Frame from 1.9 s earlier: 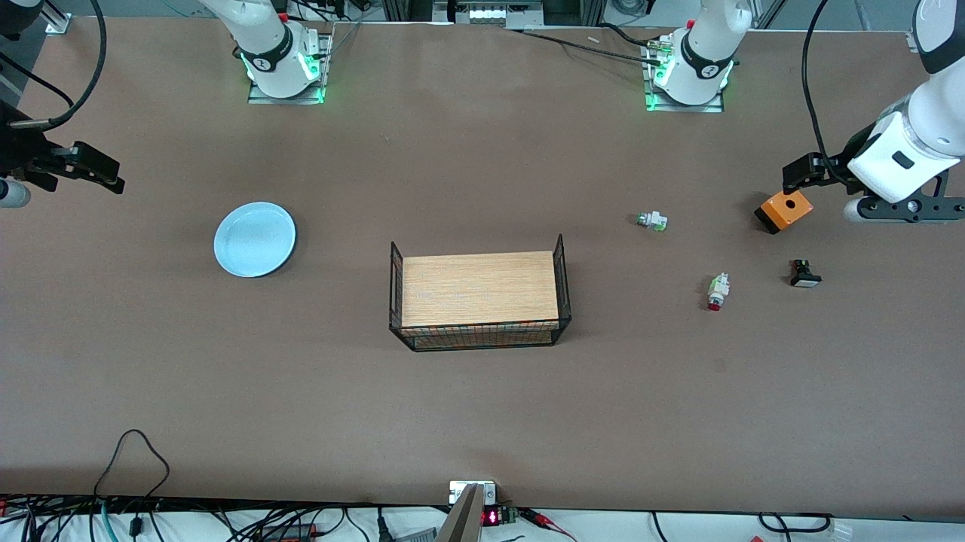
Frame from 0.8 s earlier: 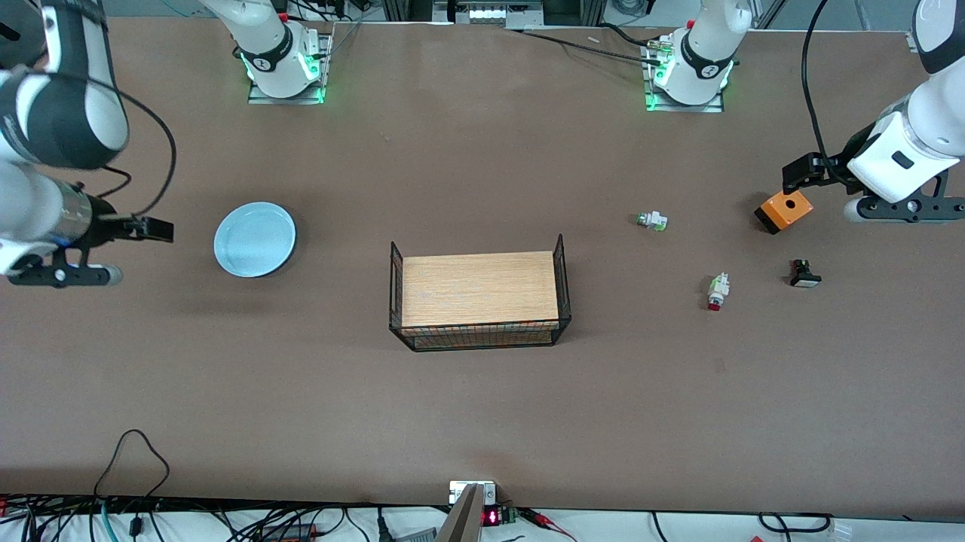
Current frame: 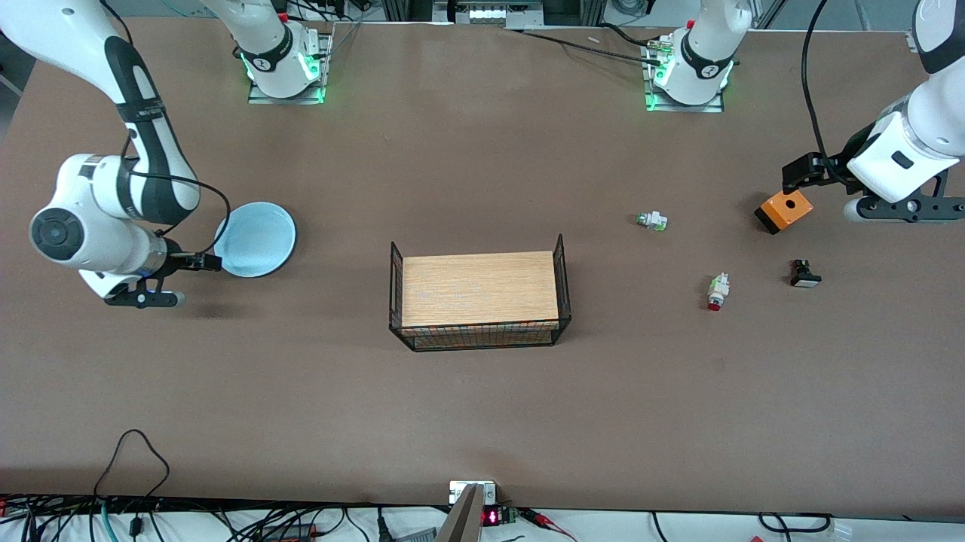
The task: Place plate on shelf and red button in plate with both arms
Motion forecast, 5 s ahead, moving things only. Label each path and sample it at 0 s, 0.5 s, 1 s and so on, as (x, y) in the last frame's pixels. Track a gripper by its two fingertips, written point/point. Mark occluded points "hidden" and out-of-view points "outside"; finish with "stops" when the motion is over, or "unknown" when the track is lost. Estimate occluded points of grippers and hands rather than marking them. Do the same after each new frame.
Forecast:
light blue plate: (255, 239) (255, 239) (255, 239) (252, 236) (239, 230) (260, 228) (337, 234) (415, 239) (462, 250) (464, 267) (466, 277)
robot's right gripper: (173, 265)/(214, 266) (205, 249)/(240, 249) (213, 237)/(220, 237) (212, 234)/(214, 234) (189, 222)/(190, 222) (203, 208)/(204, 208) (291, 190)/(292, 191) (395, 186)/(396, 187) (430, 211)/(431, 212) (433, 228)/(434, 229) (434, 240)/(435, 242)

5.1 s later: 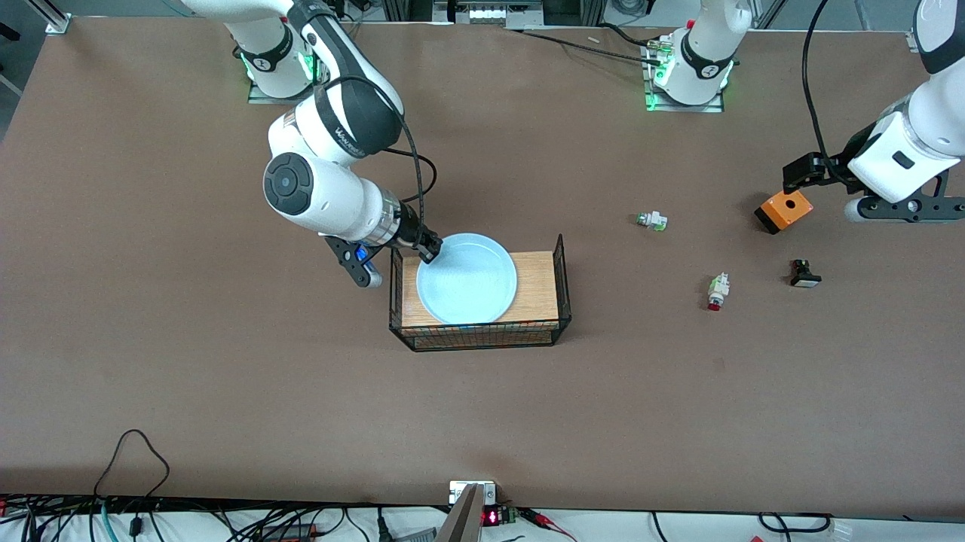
red button with white body: (718, 292) (718, 292) (718, 292) (718, 292) (718, 292) (718, 292) (695, 277) (646, 242) (582, 252) (517, 271) (484, 281)
robot's left gripper: (787, 188)/(845, 188) (789, 188)/(847, 188) (758, 200)/(809, 201) (720, 259)/(763, 264) (701, 277)/(739, 287) (706, 284)/(726, 289) (711, 272)/(725, 277) (658, 227)/(673, 236) (507, 238)/(522, 249) (471, 262)/(486, 271) (474, 263)/(503, 281)
robot's right gripper: (433, 239)/(437, 244) (419, 223)/(442, 251) (356, 211)/(392, 239) (228, 227)/(276, 243) (108, 239)/(160, 244) (85, 226)/(143, 229) (78, 197)/(136, 200) (65, 191)/(124, 195) (70, 185)/(129, 188) stops

